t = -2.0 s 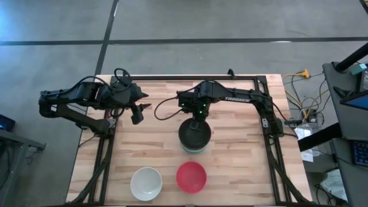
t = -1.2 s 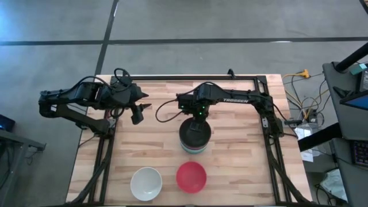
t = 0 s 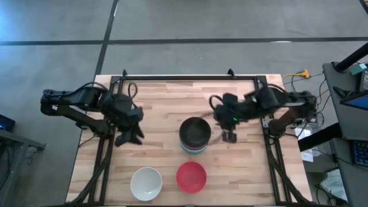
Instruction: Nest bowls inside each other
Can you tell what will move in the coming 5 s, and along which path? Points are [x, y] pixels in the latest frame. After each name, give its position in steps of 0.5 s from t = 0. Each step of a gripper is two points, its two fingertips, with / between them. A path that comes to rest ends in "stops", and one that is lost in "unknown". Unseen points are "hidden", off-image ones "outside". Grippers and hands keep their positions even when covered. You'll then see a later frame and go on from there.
white bowl: [146, 184] [146, 184] [146, 184] [146, 184] [146, 184] [141, 184] [140, 179] [141, 169] [154, 157] [188, 138] [201, 129]
robot's left gripper: [144, 137]/[142, 144] [141, 166]/[142, 173] [143, 164]/[147, 171] [146, 165]/[147, 172] [145, 165]/[145, 172] [142, 167]/[142, 171] [141, 171]/[141, 171] [133, 154]/[133, 154] [160, 146]/[160, 146] [193, 126]/[193, 126] [194, 118]/[194, 118]
robot's right gripper: [216, 123]/[216, 120] [223, 150]/[223, 147] [222, 149]/[221, 146] [223, 148]/[222, 146] [223, 148]/[222, 146] [223, 147]/[222, 145] [222, 145]/[221, 142] [220, 142]/[219, 139] [220, 141]/[219, 138] [221, 140]/[220, 138] [232, 133]/[230, 131]

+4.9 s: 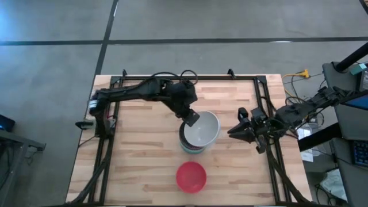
robot's left gripper: [194, 120]/[194, 120] [189, 117]/[189, 117] [191, 119]/[191, 119] [188, 122]/[188, 122] [188, 121]/[188, 122] [186, 116]/[189, 120] [186, 118]/[186, 118] [183, 119]/[183, 119] [176, 141]/[176, 141] [177, 187]/[177, 187] [183, 183]/[183, 183]
robot's right gripper: [229, 135]/[228, 133] [237, 130]/[235, 128] [235, 132]/[233, 130] [233, 134]/[231, 131] [232, 134]/[230, 132] [232, 134]/[230, 132] [230, 135]/[229, 133] [224, 139]/[223, 136] [224, 140]/[223, 137] [226, 147]/[225, 144] [227, 149]/[225, 147]

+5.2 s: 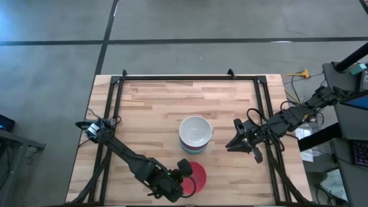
red bowl: [191, 177] [191, 177] [191, 177] [191, 177] [191, 173] [194, 172] [196, 153] [195, 129] [193, 124] [191, 127] [195, 130]
robot's left gripper: [183, 182]/[182, 182] [181, 180]/[173, 187] [181, 179]/[172, 183] [183, 176]/[174, 180] [180, 177]/[177, 179] [180, 179]/[180, 179] [188, 169]/[188, 169] [190, 135]/[190, 135] [175, 131]/[175, 131] [178, 133]/[178, 133] [181, 136]/[181, 136]
robot's right gripper: [227, 150]/[226, 147] [228, 150]/[226, 148] [228, 150]/[226, 148] [227, 150]/[226, 148] [229, 152]/[227, 150] [229, 153]/[227, 150] [228, 152]/[227, 150] [227, 149]/[226, 147] [224, 141]/[223, 138] [223, 135]/[223, 133] [222, 136]/[222, 134]

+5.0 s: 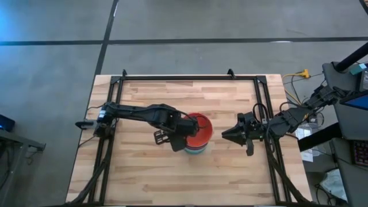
robot's left gripper: [181, 136]/[181, 136] [184, 135]/[184, 135] [185, 136]/[183, 137] [185, 131]/[181, 135] [196, 129]/[196, 129] [188, 131]/[188, 131] [192, 136]/[192, 136] [191, 135]/[191, 135] [188, 135]/[188, 135] [190, 133]/[190, 133] [188, 121]/[188, 121]
robot's right gripper: [222, 136]/[222, 134] [222, 136]/[222, 134] [222, 136]/[222, 134] [220, 135]/[220, 133] [210, 141]/[210, 139] [207, 142]/[207, 139] [204, 132]/[204, 131] [206, 132]/[206, 131] [207, 129]/[208, 128] [208, 129]/[208, 128] [205, 127]/[206, 125]

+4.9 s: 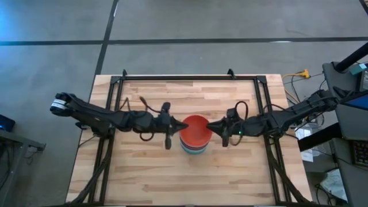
robot's left gripper: [189, 125]/[189, 125] [179, 99]/[179, 99] [124, 65]/[124, 65] [130, 86]/[130, 86] [130, 94]/[130, 94] [145, 111]/[145, 111] [149, 120]/[149, 120] [150, 123]/[150, 123] stops
robot's right gripper: [207, 126]/[207, 125] [219, 101]/[219, 101] [284, 66]/[284, 66] [266, 92]/[266, 92] [253, 99]/[253, 99] [242, 104]/[242, 104] [231, 119]/[231, 119] stops

